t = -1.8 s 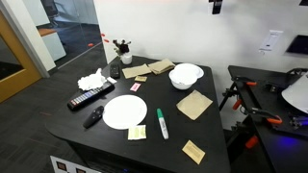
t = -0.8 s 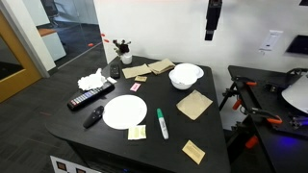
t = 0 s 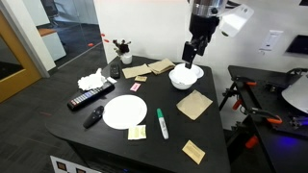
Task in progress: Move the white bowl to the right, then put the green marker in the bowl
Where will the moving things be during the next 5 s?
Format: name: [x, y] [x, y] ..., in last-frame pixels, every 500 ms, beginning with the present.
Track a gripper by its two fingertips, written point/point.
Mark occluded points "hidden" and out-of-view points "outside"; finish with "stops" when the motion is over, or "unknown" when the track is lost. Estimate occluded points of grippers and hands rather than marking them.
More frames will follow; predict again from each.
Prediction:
white bowl: [183, 79] [183, 79] [183, 79] [183, 79] [183, 79] [183, 79] [182, 79] [181, 79] [179, 79] [173, 78] [163, 77]
gripper: [199, 55]/[188, 67] [197, 68]/[184, 79] [188, 71]/[176, 81] [187, 72]/[175, 82] [181, 75]/[168, 84] [176, 78]/[163, 87] [175, 81]/[162, 88] [173, 84]/[166, 88] [170, 85]/[169, 86] [163, 84]/[162, 84] [153, 82]/[151, 83]

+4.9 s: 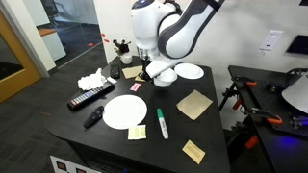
white bowl: [164, 77] [159, 79] [154, 81] stops
gripper: [154, 82]/[152, 83] [148, 85]/[147, 86] [146, 87]/[144, 88] [148, 84]/[139, 90] [151, 76]/[138, 86] [163, 72]/[148, 83] [178, 80]/[160, 91] [191, 95]/[171, 106] [194, 105]/[173, 116] [191, 104]/[170, 113] [183, 107]/[162, 116]

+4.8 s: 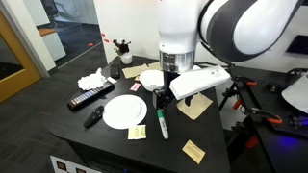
green marker: [163, 124] [163, 124] [163, 124] [163, 124] [163, 124] [165, 123] [163, 118] [163, 107] [164, 89] [165, 71] [163, 66]
gripper: [186, 105]/[164, 114] [180, 112]/[159, 120] [178, 114]/[157, 121] [176, 114]/[156, 121] [174, 115]/[156, 121] [168, 119]/[161, 121] [166, 118]/[161, 120] [161, 102]/[156, 103] [161, 78]/[156, 79] [165, 65]/[160, 65] [165, 61]/[161, 62]

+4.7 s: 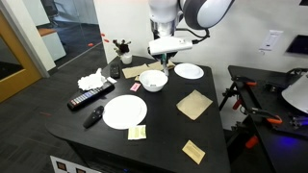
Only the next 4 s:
green marker: [165, 65] [162, 67] [158, 71] [155, 75] [154, 76] [153, 77] stops
gripper: [166, 62]/[162, 63] [164, 63]/[160, 63] [160, 67]/[156, 68] [157, 71]/[153, 71] [156, 70]/[148, 71] [158, 66]/[141, 67] [160, 55]/[140, 55] [168, 42]/[146, 41] [171, 39]/[148, 39]

